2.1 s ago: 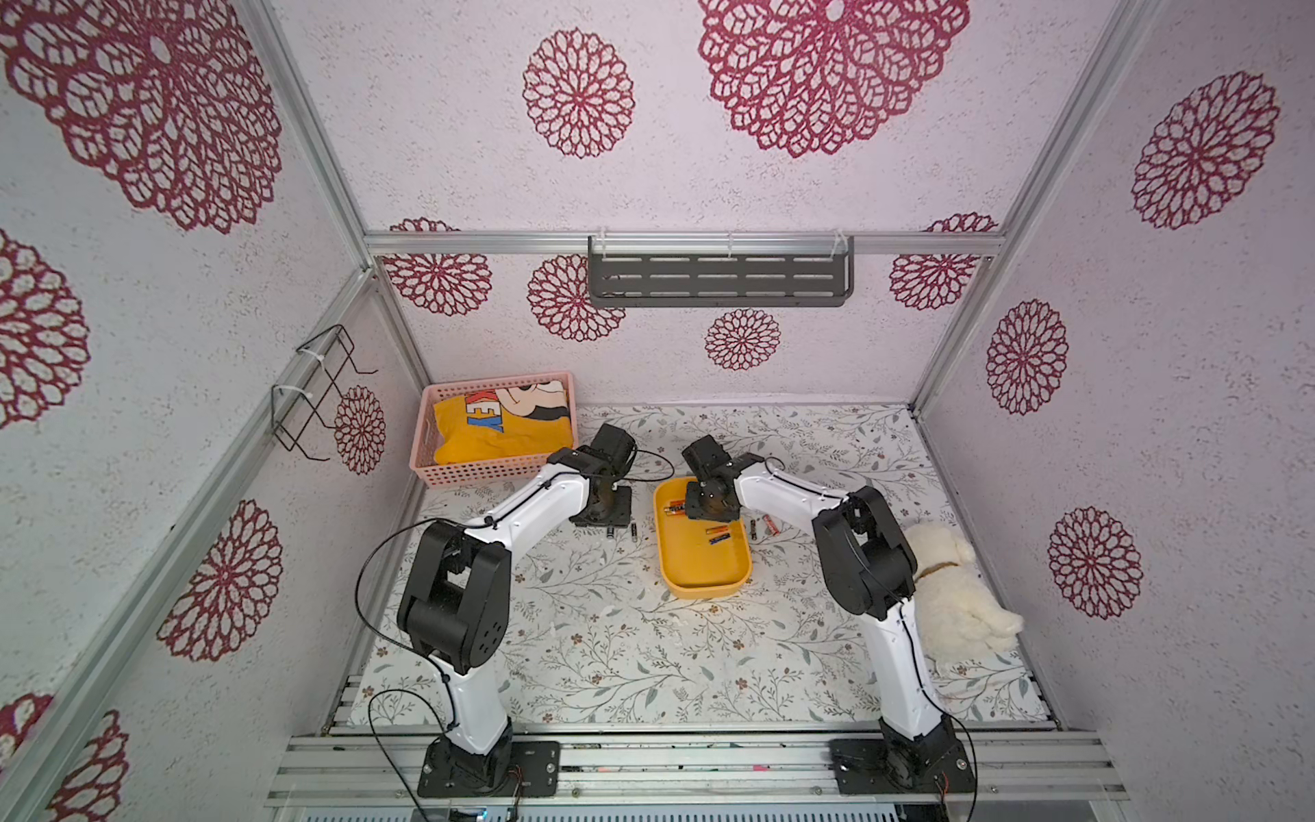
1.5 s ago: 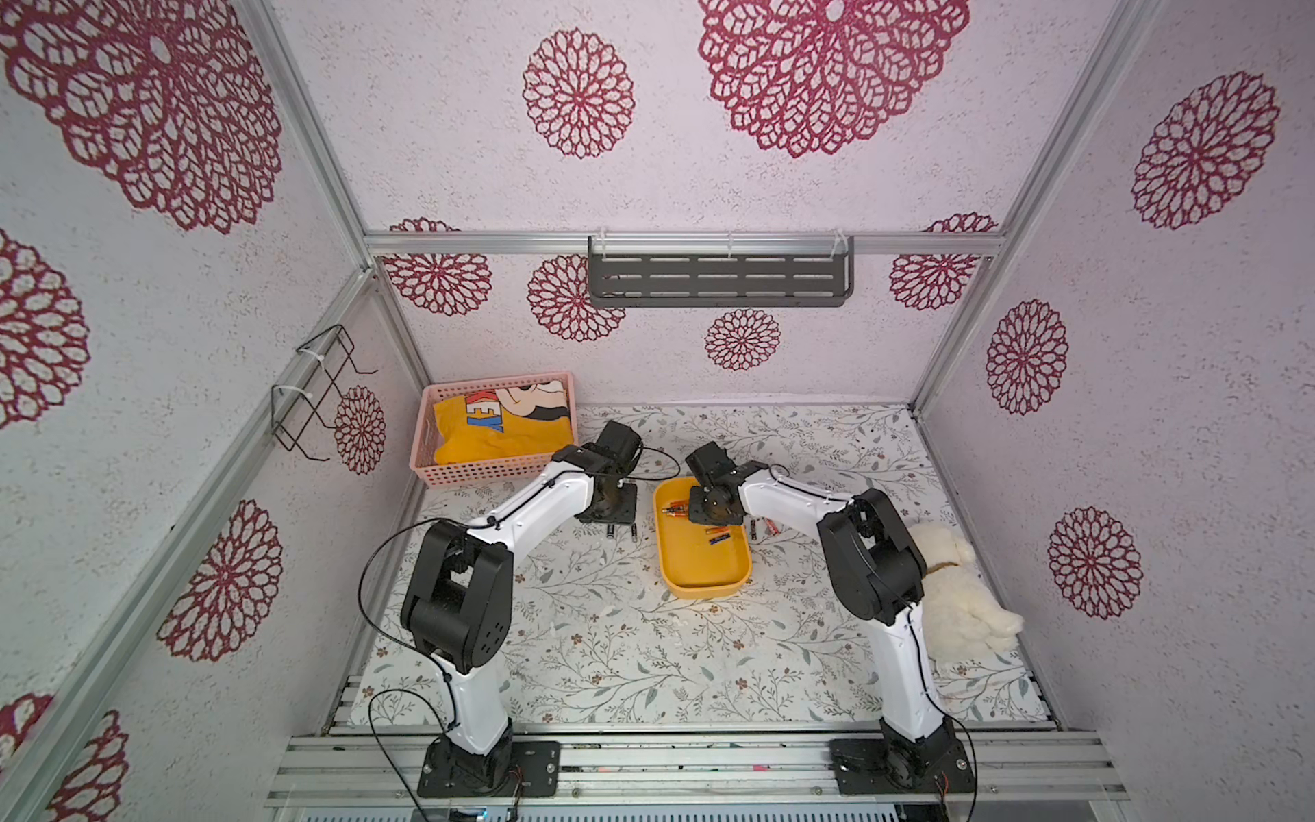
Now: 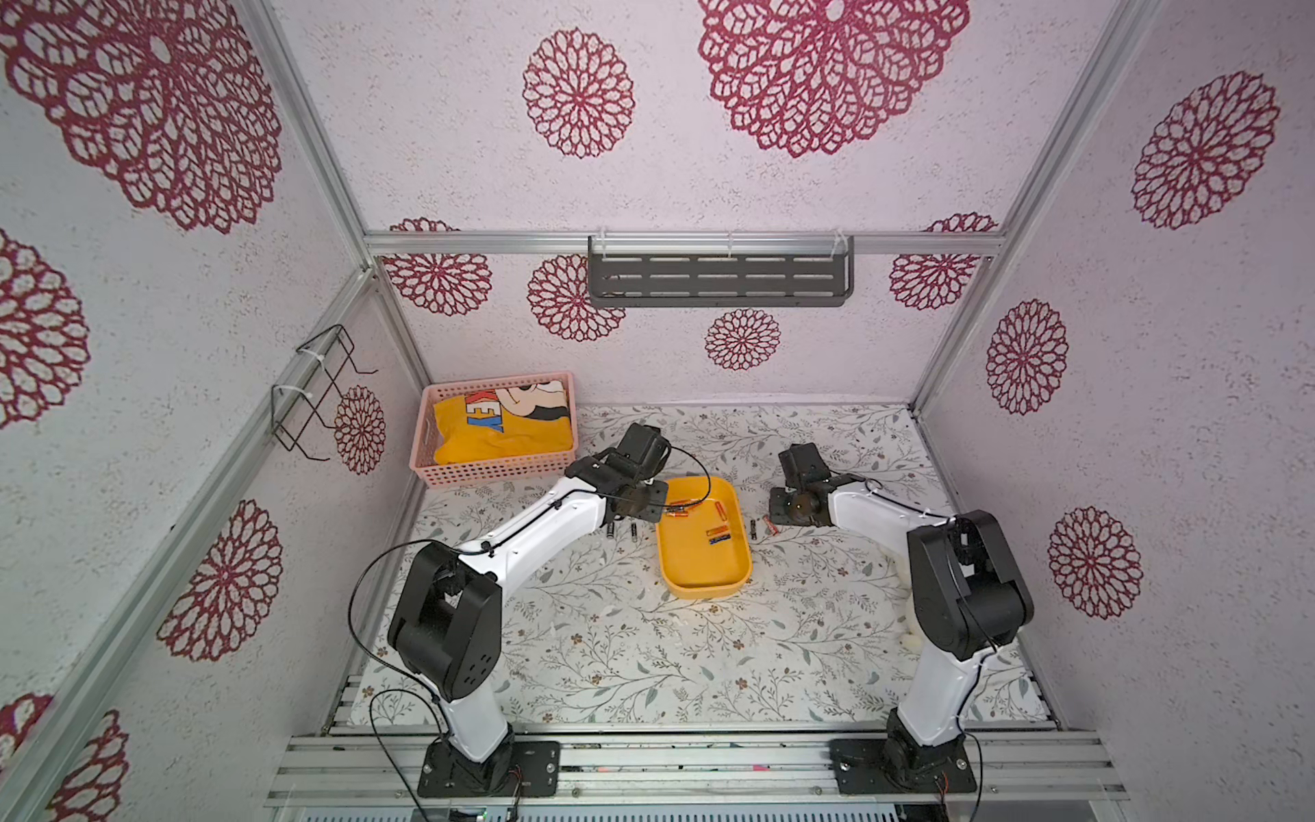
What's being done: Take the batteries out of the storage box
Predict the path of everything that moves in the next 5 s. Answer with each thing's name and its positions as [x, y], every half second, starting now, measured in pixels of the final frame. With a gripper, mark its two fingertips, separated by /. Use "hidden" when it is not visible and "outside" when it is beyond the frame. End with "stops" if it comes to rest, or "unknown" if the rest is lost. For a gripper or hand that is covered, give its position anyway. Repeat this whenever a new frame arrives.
robot's left gripper: [634, 495]/[657, 501] [631, 503]/[654, 510] [635, 498]/[659, 506] [669, 457]/[691, 466] [702, 492]/[718, 503] [711, 514]/[725, 525] [709, 521]/[723, 533] stops
robot's right gripper: [784, 510]/[788, 511] [792, 518]/[796, 519] [793, 520]/[801, 521] [794, 496]/[811, 499] [789, 536]/[805, 538] [771, 541]/[788, 538] stops

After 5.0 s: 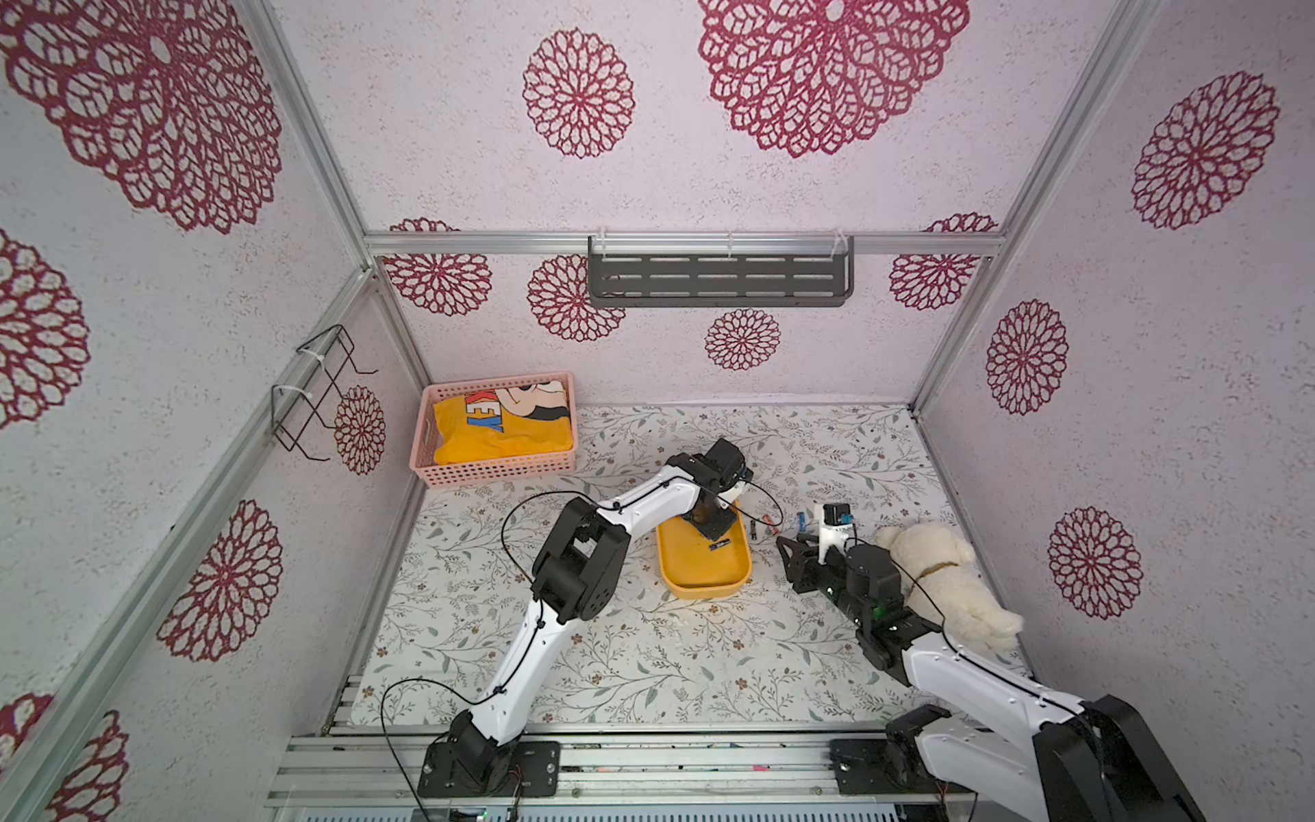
robot's left gripper: [712, 526]/[718, 531] [711, 525]/[713, 527] [636, 485]/[639, 485] [583, 527]/[587, 527] [585, 530]/[589, 529] [577, 530]/[596, 529] [572, 515]/[594, 513] [570, 523]/[593, 521] [569, 519]/[593, 517] [586, 511]/[615, 511] [619, 478]/[654, 484]
robot's right gripper: [778, 540]/[797, 537] [780, 537]/[800, 534] [726, 529]/[745, 518] [689, 547]/[707, 529] [700, 566]/[716, 541] [702, 558]/[715, 533] [713, 550]/[722, 528] [715, 540]/[717, 536] [704, 527]/[704, 527] [702, 513]/[714, 503] [705, 531]/[721, 524]

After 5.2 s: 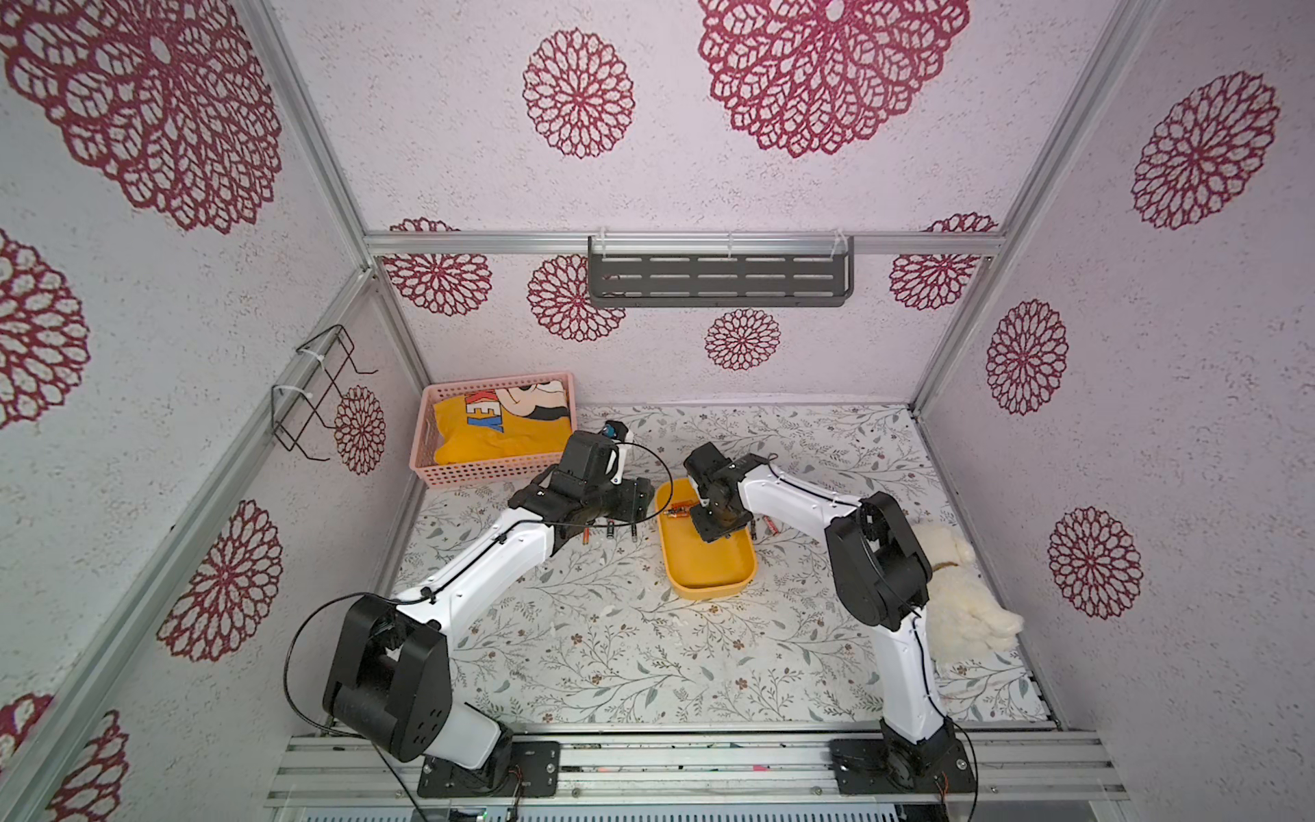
robot's left gripper: [619, 487]/[654, 494] [615, 490]/[651, 496] [611, 488]/[648, 495] [612, 491]/[649, 498] [609, 490]/[646, 497] [604, 491]/[642, 497] [606, 488]/[645, 495] [611, 486]/[653, 491] [644, 514]/[674, 517] [653, 523]/[668, 525] [644, 523]/[658, 525]
robot's right gripper: [707, 532]/[723, 525] [712, 532]/[723, 529] [710, 535]/[719, 534] [709, 534]/[722, 531] [714, 530]/[730, 527] [707, 531]/[716, 530] [706, 527]/[710, 527] [729, 491]/[733, 492] [772, 556]/[776, 557] [757, 564]/[761, 564] [755, 565]/[759, 566]

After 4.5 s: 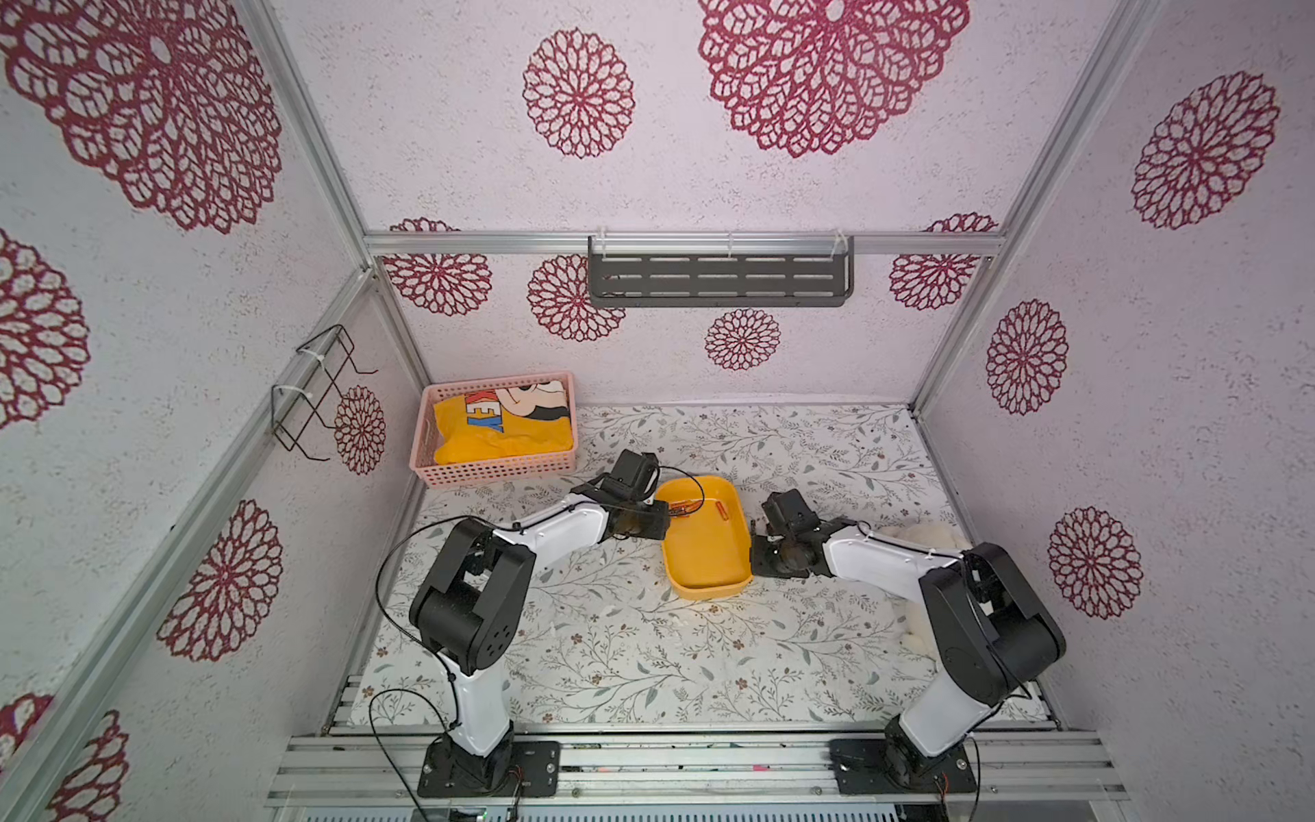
robot's left gripper: [653, 523]/[670, 524] [645, 523]/[658, 525] [639, 523]/[659, 526] [651, 467]/[676, 466] [692, 489]/[716, 487] [705, 499]/[726, 496] [705, 507]/[726, 505] [705, 509]/[724, 507] [703, 511]/[719, 511] [707, 516]/[724, 517] [711, 518]/[717, 518]
robot's right gripper: [757, 563]/[761, 564] [755, 565]/[759, 566] [751, 562]/[764, 564] [747, 510]/[763, 511] [777, 497]/[797, 500] [789, 499]/[810, 502] stops

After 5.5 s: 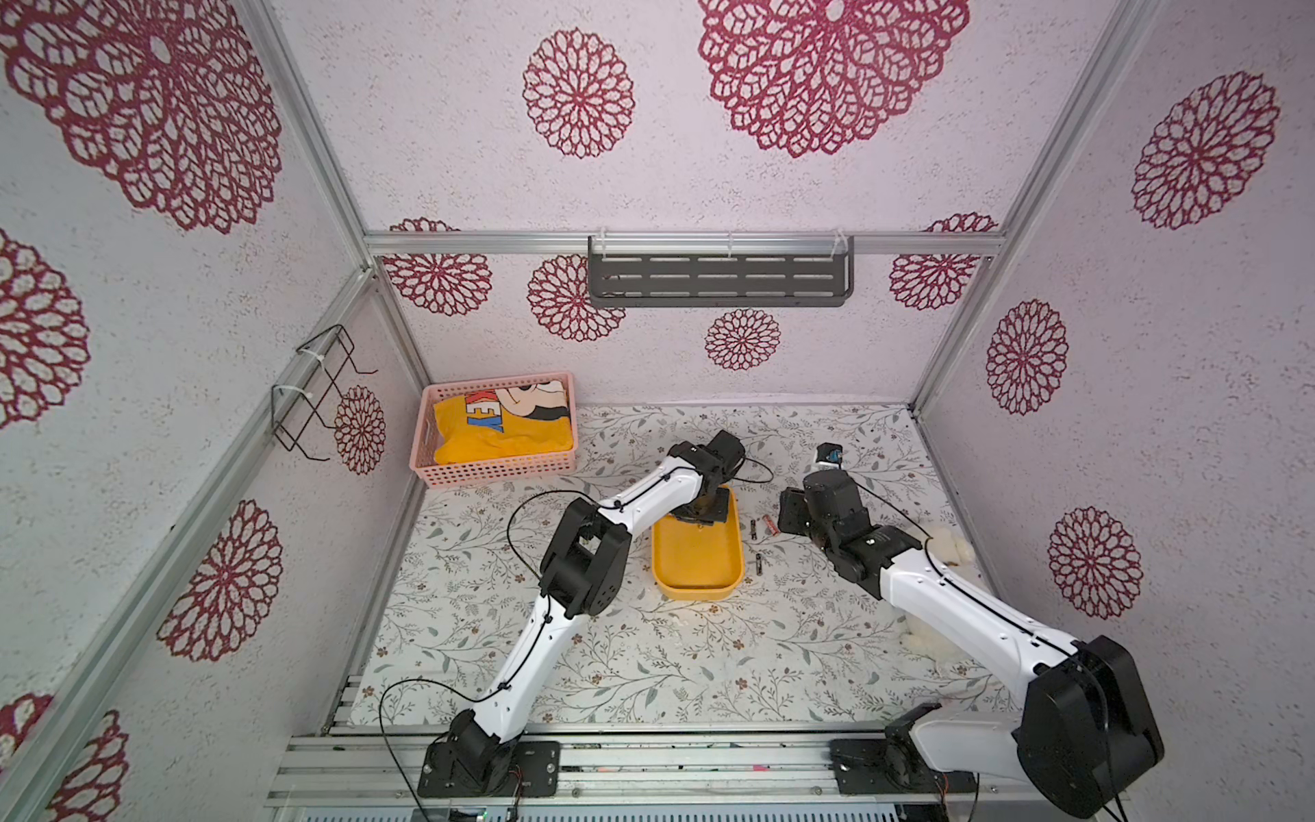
orange battery: hidden hidden hidden hidden [612, 586] hidden hidden hidden [627, 573] stops
robot's left gripper: [701, 518]/[704, 519] [702, 522]/[704, 522] [685, 499]/[687, 499] [625, 572]/[628, 572] [632, 570]/[637, 570] [600, 595]/[623, 592] [603, 599]/[633, 591] [609, 580]/[634, 575] [622, 569]/[632, 568] [632, 567]/[639, 567] [626, 569]/[642, 569]
robot's right gripper: [782, 496]/[806, 500] [780, 494]/[804, 498] [774, 503]/[797, 507] [733, 517]/[756, 514] [737, 517]/[761, 514] [740, 515]/[765, 511] [741, 518]/[767, 514] [744, 521]/[771, 517] [748, 516]/[775, 513] [748, 516]/[777, 512] [730, 505]/[755, 499]

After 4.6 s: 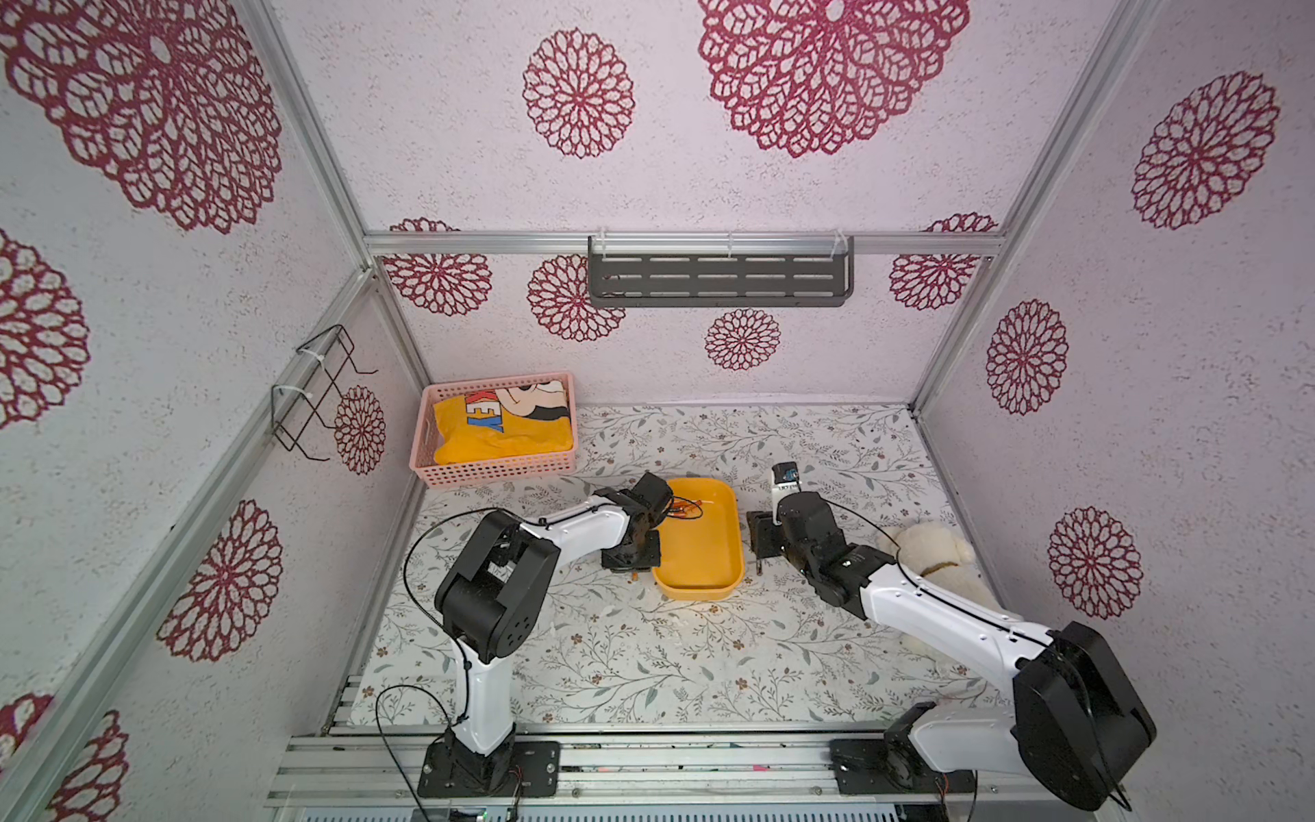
robot's left gripper: [633, 568]/[641, 567] [625, 565]/[642, 564] [594, 531]/[621, 526] [587, 548]/[613, 541] [588, 552]/[615, 545] [591, 554]/[618, 547] [592, 553]/[620, 547] [593, 552]/[622, 546] [598, 546]/[627, 541] stops
robot's right gripper: [748, 516]/[776, 512] [717, 497]/[738, 489] [679, 501]/[688, 494] [670, 508]/[676, 501] [669, 514]/[673, 508] [670, 521]/[673, 517] [677, 531]/[681, 528] [684, 538]/[688, 536] [702, 512]/[707, 511] [773, 548]/[777, 548] [778, 568]/[783, 569]

